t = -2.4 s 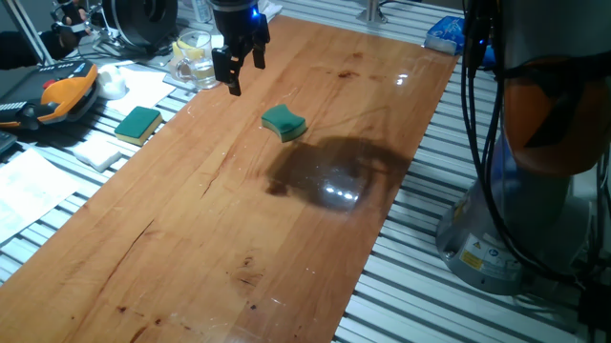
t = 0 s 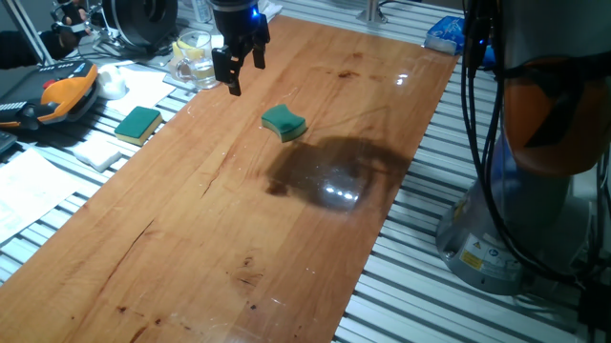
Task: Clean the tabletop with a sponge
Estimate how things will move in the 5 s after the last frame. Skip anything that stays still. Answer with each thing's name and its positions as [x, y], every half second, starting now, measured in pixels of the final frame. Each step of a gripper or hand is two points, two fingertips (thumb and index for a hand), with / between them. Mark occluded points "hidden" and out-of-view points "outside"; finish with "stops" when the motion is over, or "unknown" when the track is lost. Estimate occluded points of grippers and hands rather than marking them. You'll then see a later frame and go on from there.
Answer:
operator's hand: [82, 25]/[83, 11] [82, 25]/[83, 11] [82, 25]/[83, 11] [82, 25]/[83, 11] [82, 25]/[83, 11] [82, 24]/[83, 11] [81, 24]/[83, 11] [80, 24]/[83, 11] [68, 17]/[73, 4] [49, 9]/[51, 1] [47, 9]/[49, 1]
gripper: [238, 91]/[261, 67] [238, 91]/[261, 67] [238, 91]/[261, 67] [238, 91]/[261, 67] [244, 91]/[258, 74] [249, 88]/[255, 81] stops

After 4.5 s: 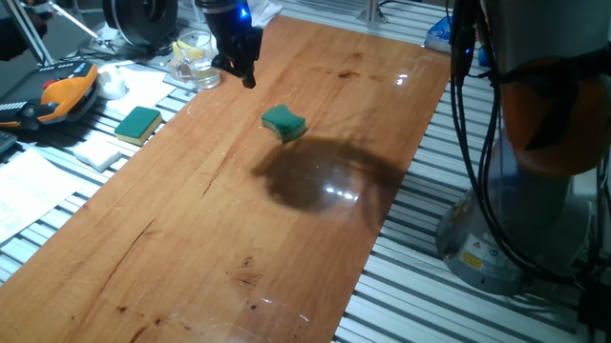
operator's hand: [49, 9]/[51, 1] [47, 9]/[49, 1] [55, 11]/[57, 2] [64, 14]/[67, 3] [70, 17]/[74, 4] [73, 19]/[77, 7] [68, 16]/[71, 5] [50, 7]/[52, 1] [50, 6]/[52, 0] [53, 8]/[55, 1] [53, 10]/[55, 1]
gripper: [251, 84]/[251, 84] [251, 84]/[251, 84] [256, 90]/[265, 80] [266, 91]/[278, 78] [272, 92]/[284, 80] [274, 102]/[287, 90] [272, 104]/[289, 88] [272, 104]/[289, 87] [272, 110]/[289, 94] [276, 119]/[294, 104] [275, 121]/[293, 106]

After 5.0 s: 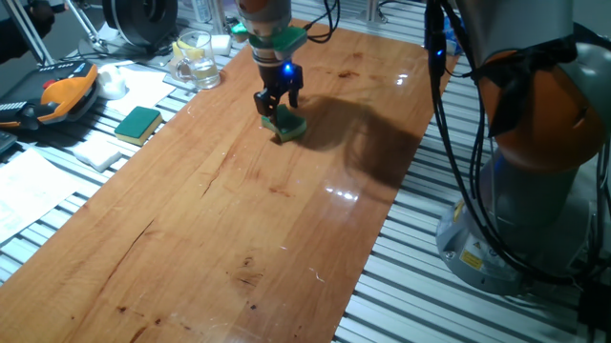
green and yellow curved sponge: [284, 123] [284, 123] [285, 122] [284, 123] [282, 124] [281, 122] [278, 120] [275, 122] [272, 126] [267, 131] [265, 137]
gripper: [275, 122]/[293, 107] [275, 126]/[293, 110] [276, 127]/[292, 113] [276, 128]/[289, 117] [275, 129]/[287, 118] [273, 126]/[286, 115] [271, 124]/[284, 114] [268, 126]/[281, 116] [264, 130]/[277, 120] [259, 134]/[273, 124] [256, 141]/[271, 131]

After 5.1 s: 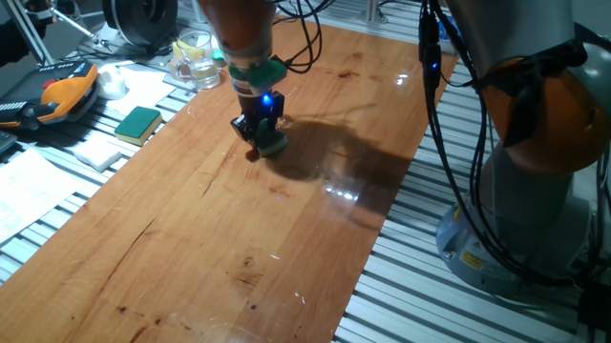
gripper: [255, 143]/[270, 133] [258, 141]/[273, 131] [260, 137]/[274, 127] [255, 134]/[276, 119] [254, 130]/[275, 117] [252, 132]/[274, 118] [256, 131]/[271, 121] [258, 136]/[271, 128] [259, 132]/[268, 126] [259, 135]/[268, 129] [262, 132]/[271, 125]

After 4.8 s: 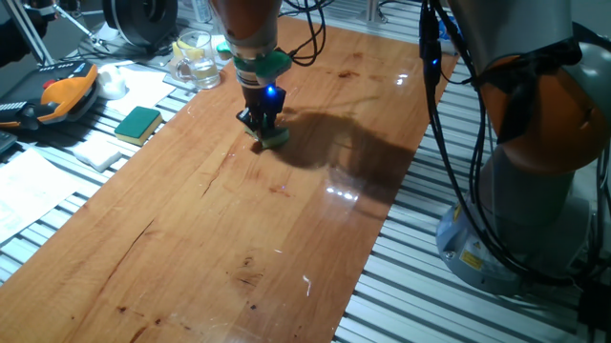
green and yellow curved sponge: [266, 132] [268, 127] [270, 123] [274, 118] [276, 112] [274, 116] [270, 124] [267, 133] [269, 143] [273, 150] [284, 149]
operator's hand: [48, 10]/[50, 1] [47, 8]/[49, 1] [48, 8]/[50, 1] [50, 8]/[52, 1] [51, 8]/[52, 1] [51, 8]/[52, 1] [50, 9]/[52, 1] [51, 11]/[52, 2] [53, 15]/[55, 3] [56, 17]/[58, 6] [59, 18]/[61, 7]
gripper: [261, 134]/[270, 128] [262, 128]/[270, 122] [265, 125]/[272, 119] [270, 120]/[277, 114] [273, 113]/[280, 107] [272, 117]/[275, 115] [267, 124]/[271, 122] [264, 134]/[267, 132] [265, 142]/[269, 140] [270, 150]/[274, 148] [280, 148]/[284, 146]

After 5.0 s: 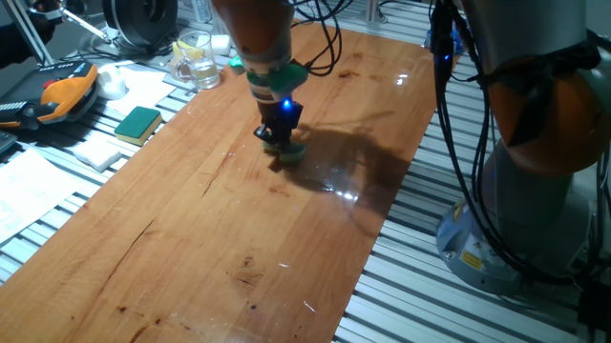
green and yellow curved sponge: [284, 149] [290, 138] [287, 127] [276, 123] [265, 128] [261, 140] [267, 147] [275, 145] [278, 132] [279, 118] [277, 121]
operator's hand: [59, 18]/[61, 7] [59, 16]/[61, 4] [54, 11]/[56, 2] [48, 7]/[50, 1] [42, 6]/[44, 0] [44, 9]/[46, 1] [49, 13]/[51, 2] [53, 14]/[55, 3] [52, 10]/[53, 2] stops
gripper: [281, 148]/[285, 145] [289, 138]/[292, 136] [282, 124]/[285, 121] [271, 121]/[274, 119] [259, 129]/[262, 126] [255, 141]/[259, 139] [265, 147]/[269, 144] [274, 146]/[277, 143] [275, 129]/[278, 126] [278, 115]/[281, 112] [273, 122]/[276, 120]

